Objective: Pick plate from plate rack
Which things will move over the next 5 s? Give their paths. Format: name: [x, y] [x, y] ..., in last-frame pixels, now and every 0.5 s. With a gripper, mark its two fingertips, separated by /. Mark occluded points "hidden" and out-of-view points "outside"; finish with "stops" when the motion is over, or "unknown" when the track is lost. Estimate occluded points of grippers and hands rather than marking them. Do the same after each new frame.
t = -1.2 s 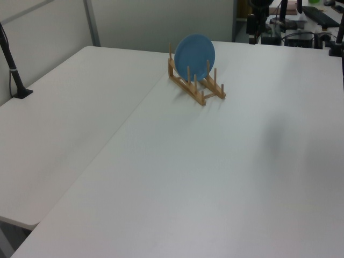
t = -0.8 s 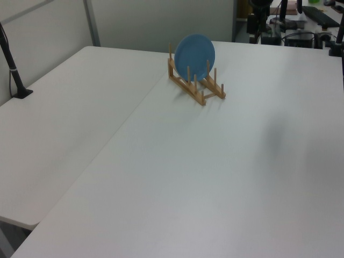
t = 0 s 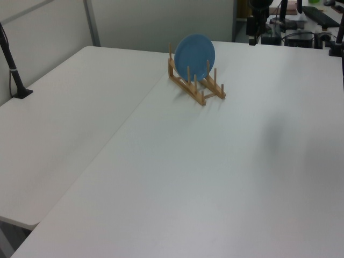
blue plate: [195, 58] [195, 58] [195, 58] [195, 58] [195, 58] [195, 58] [194, 57] [192, 50] [190, 34] [187, 31] [190, 40]
gripper: [261, 33]/[253, 44] [249, 29]/[239, 40] [230, 23]/[221, 34] [222, 24]/[213, 35] [214, 33]/[206, 43] [210, 37]/[205, 43] [207, 40]/[205, 42] [206, 36]/[205, 37] [206, 22]/[205, 23] [203, 10]/[203, 11] [207, 31]/[206, 31]

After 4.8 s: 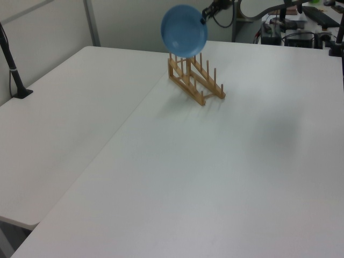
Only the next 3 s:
blue plate: [184, 31] [203, 56] [246, 82] [270, 101] [275, 113] [267, 120] [267, 121]
gripper: [204, 23]/[203, 23] [219, 44]/[218, 44] [248, 65]/[248, 66] [260, 89]/[261, 89] [261, 103]/[261, 103] [249, 106]/[251, 106] [243, 87]/[250, 92]

